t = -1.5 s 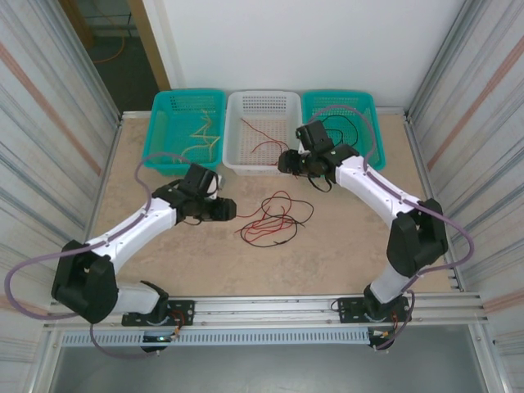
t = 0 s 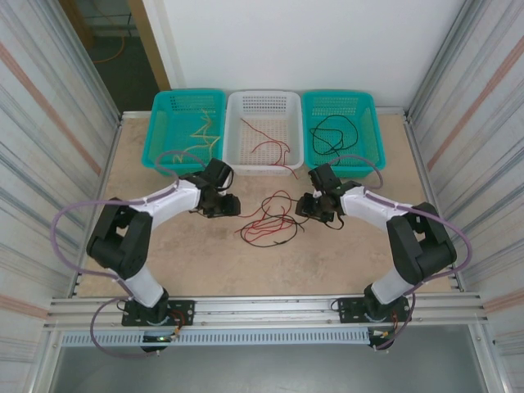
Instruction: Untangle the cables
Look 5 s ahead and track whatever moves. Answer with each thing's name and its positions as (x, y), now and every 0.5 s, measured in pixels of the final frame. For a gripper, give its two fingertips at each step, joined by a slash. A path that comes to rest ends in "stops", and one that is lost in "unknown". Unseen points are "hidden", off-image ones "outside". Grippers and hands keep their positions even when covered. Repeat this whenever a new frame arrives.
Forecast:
red cable: (265, 210) (269, 207) (280, 190) (283, 147) (271, 119) (273, 121) (269, 124) (264, 137) stops
robot's left gripper: (224, 213)/(237, 212) (234, 207)/(235, 207) (255, 152)/(255, 152) (240, 115)/(241, 115) (233, 57)/(234, 58) (252, 62)/(253, 62) (248, 63)/(248, 63) (234, 73)/(251, 72) (219, 113)/(241, 112) (227, 212)/(242, 212) (245, 227)/(255, 228)
robot's right gripper: (300, 211)/(311, 214) (300, 208)/(311, 212) (302, 206)/(312, 210) (293, 191)/(304, 195) (302, 186)/(314, 190) (308, 187)/(320, 192) (307, 188)/(320, 193) (308, 191)/(322, 196) (303, 192)/(318, 196) (288, 204)/(304, 205) (283, 205)/(298, 206)

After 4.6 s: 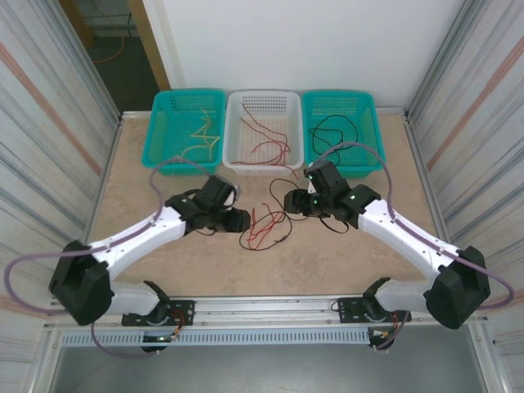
folded red cable: (262, 226) (262, 226) (264, 219) (262, 209) (260, 199) (259, 189) (257, 178) (256, 168) (254, 157) (251, 147) (248, 136)
black cable: (267, 232) (267, 232) (264, 226) (258, 243) (252, 260) (246, 277) stops
robot's left gripper: (234, 223)/(247, 224) (248, 227)/(255, 227) (255, 220)/(256, 220) (250, 209)/(250, 209) (244, 204)/(245, 204) (241, 194)/(242, 194) (237, 173)/(238, 174) (234, 171)/(234, 172) (234, 169)/(235, 169) (232, 149)/(233, 150) (225, 135)/(225, 136)
robot's right gripper: (287, 203)/(303, 205) (283, 204)/(299, 206) (282, 202)/(298, 203) (275, 183)/(291, 184) (287, 172)/(303, 173) (282, 169)/(298, 169) (274, 175)/(289, 174) (279, 158)/(299, 158) (273, 154)/(288, 156) (275, 171)/(284, 172) (268, 185)/(280, 186)

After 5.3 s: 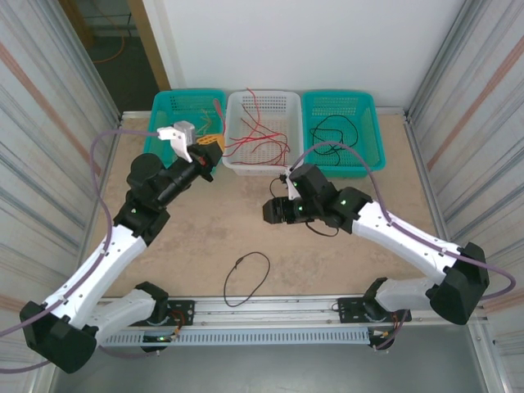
folded red cable: (246, 130) (243, 105) (256, 90) (259, 93) (258, 125) (257, 138) stops
black cable: (246, 277) (246, 277) (246, 277) (246, 277) (246, 277) (246, 277) (245, 267) (244, 252) (252, 205) (276, 157) (310, 125)
robot's left gripper: (222, 137)/(222, 138) (225, 113)/(225, 113) (240, 93)/(241, 93) (247, 94)/(247, 94) (237, 107)/(253, 102) (211, 116)/(230, 113) (198, 172)/(215, 170) (203, 177)/(219, 176) (229, 180)/(243, 181) (237, 174)/(251, 176) (241, 177)/(255, 180)
robot's right gripper: (265, 213)/(281, 211) (272, 225)/(288, 222) (278, 221)/(295, 220) (279, 220)/(296, 219) (280, 220)/(297, 219) (266, 240)/(281, 237) (258, 256)/(269, 253) (260, 247)/(261, 246) (269, 182)/(270, 182) (305, 135)/(305, 135) (340, 93)/(340, 94)

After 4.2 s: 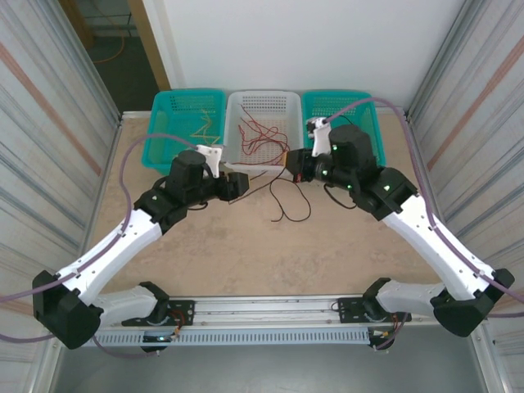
black cable: (258, 178) (287, 142) (326, 114) (346, 117) (341, 147) stops
black cable: (290, 202) (290, 202) (290, 202) (290, 202) (290, 202) (290, 202) (289, 201) (291, 194) (298, 175) (302, 159) (300, 159)
robot's left gripper: (235, 177)/(249, 179) (239, 175)/(252, 177) (240, 179)/(254, 182) (246, 190)/(260, 193) (254, 216)/(268, 219) (268, 220)/(279, 221) (274, 223)/(275, 223) (276, 208)/(276, 208) (271, 182)/(272, 183) (274, 172)/(274, 173) (265, 168)/(266, 169)
robot's right gripper: (285, 156)/(286, 156) (312, 125)/(313, 125) (358, 77)/(358, 77) (366, 87)/(370, 89) (348, 109)/(360, 116) (330, 164)/(344, 169) (336, 170)/(351, 175) (325, 172)/(341, 175) (307, 167)/(327, 166) (311, 161)/(323, 160) (319, 156)/(320, 156)

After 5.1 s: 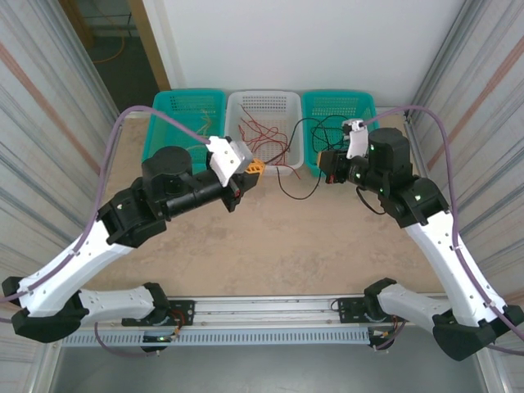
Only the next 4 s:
black cable: (300, 159) (319, 145) (338, 132) (345, 137) (344, 147) stops
robot's left gripper: (263, 166)/(264, 166) (229, 168)/(249, 175) (224, 175)/(243, 180) (199, 171)/(224, 174) (163, 181)/(195, 182) (138, 200)/(167, 194) (150, 189)/(179, 187) (153, 186)/(181, 185) (153, 186)/(181, 185)
robot's right gripper: (320, 155)/(320, 155) (330, 118)/(330, 118) (363, 85)/(364, 85) (352, 102)/(366, 110) (364, 149)/(392, 162) (374, 204)/(401, 218) (357, 188)/(385, 194) (353, 179)/(380, 183) (352, 179)/(379, 183)

